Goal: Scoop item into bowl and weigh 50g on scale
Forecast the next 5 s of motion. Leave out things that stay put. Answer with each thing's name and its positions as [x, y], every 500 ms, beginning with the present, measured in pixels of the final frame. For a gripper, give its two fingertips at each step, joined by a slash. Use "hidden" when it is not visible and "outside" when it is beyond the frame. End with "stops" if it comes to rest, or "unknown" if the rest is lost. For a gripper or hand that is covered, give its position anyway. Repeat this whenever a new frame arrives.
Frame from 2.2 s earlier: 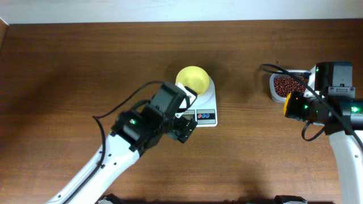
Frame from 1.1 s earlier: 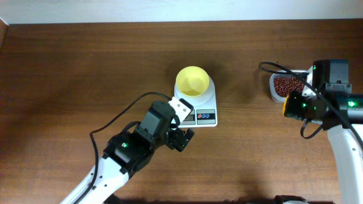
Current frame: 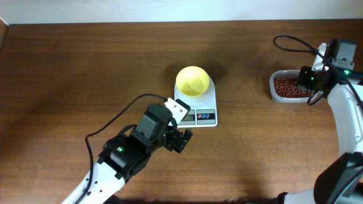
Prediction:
yellow measuring scoop: hidden hidden [295, 89] [292, 88] [292, 88] [292, 87] [292, 85] [296, 84] [292, 79] [272, 73] [245, 72]
robot's right gripper: [307, 80]/[307, 80] [295, 92]/[295, 92] [297, 95]/[297, 95] [292, 94]/[292, 95] [291, 94]/[291, 94] [295, 94]/[295, 94] [298, 93]/[298, 93] [304, 94]/[304, 94] [304, 88]/[304, 88] [269, 81]/[269, 81] [230, 76]/[230, 76]

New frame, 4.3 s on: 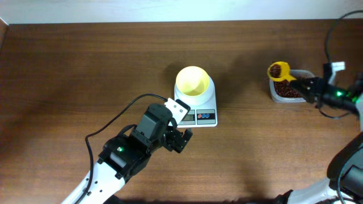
yellow measuring scoop: [282, 74] [256, 72] [230, 71] [203, 70] [202, 69] [201, 68] [200, 66] [201, 64] [268, 48] [272, 52] [278, 58]
robot's right gripper: [289, 83]/[289, 83] [244, 76]/[244, 76] [216, 77]/[216, 77] [215, 77]/[215, 77] [214, 74]/[214, 74] [214, 74]/[214, 74] [214, 71]/[214, 71] [214, 72]/[214, 72] [274, 60]/[274, 60] [283, 65]/[283, 65] [282, 71]/[282, 71]

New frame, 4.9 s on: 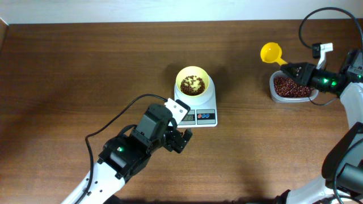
yellow measuring scoop: [275, 56] [288, 68] [302, 80] [306, 87] [296, 86] [293, 87] [294, 86] [296, 85] [299, 83] [304, 79] [296, 69]
robot's right gripper: [282, 67]/[282, 67] [298, 76]/[298, 76] [320, 95]/[320, 95] [307, 95]/[307, 95] [296, 97]/[296, 97] [293, 98]/[293, 98] [294, 101]/[294, 101] [297, 99]/[297, 99] [309, 95]/[309, 95] [307, 90]/[307, 90] [306, 82]/[306, 82]

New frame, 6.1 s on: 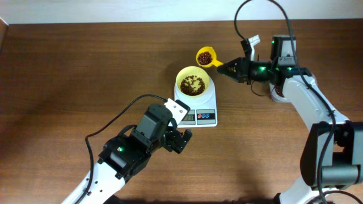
yellow measuring scoop: [210, 59] [207, 62] [204, 65] [203, 66] [202, 66] [202, 67] [203, 67] [203, 67] [204, 67] [203, 66] [203, 63]
robot's right gripper: [218, 69]/[218, 69] [213, 71]/[213, 71] [214, 76]/[214, 76] [214, 76]/[214, 76] [215, 76]/[215, 76] [215, 76]/[215, 76] [215, 76]/[215, 76] [217, 75]/[217, 75] [217, 75]/[217, 75] [217, 75]/[217, 75] [217, 69]/[217, 69]

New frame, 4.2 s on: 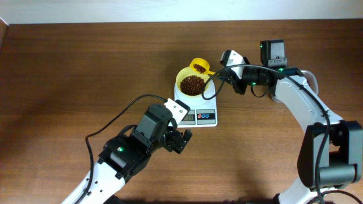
yellow measuring scoop: [204, 67] [203, 65] [203, 62] [218, 60] [273, 66] [285, 75] [299, 87] [299, 86] [296, 84] [290, 85] [291, 84]
robot's right gripper: [217, 75]/[217, 75] [217, 75]/[217, 74] [217, 69]/[217, 69] [218, 70]/[218, 70] [280, 74]/[281, 74] [286, 81]/[286, 81] [300, 96]/[300, 96] [300, 91]/[300, 91] [297, 91]/[297, 91] [284, 94]/[284, 94] [292, 92]/[292, 92]

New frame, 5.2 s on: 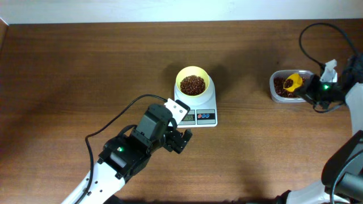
yellow measuring scoop: [294, 83] [290, 80] [245, 71] [220, 69] [201, 68] [202, 69] [204, 70] [204, 72] [205, 72] stops
robot's right gripper: [296, 91]/[296, 92] [294, 90]/[294, 90] [252, 82]/[252, 82] [217, 80]/[217, 80] [210, 78]/[210, 78] [213, 80]/[213, 80] [214, 80]/[214, 80] [214, 81]/[214, 81] [215, 81]/[215, 81] [216, 84]/[216, 84] [216, 84]/[216, 84]

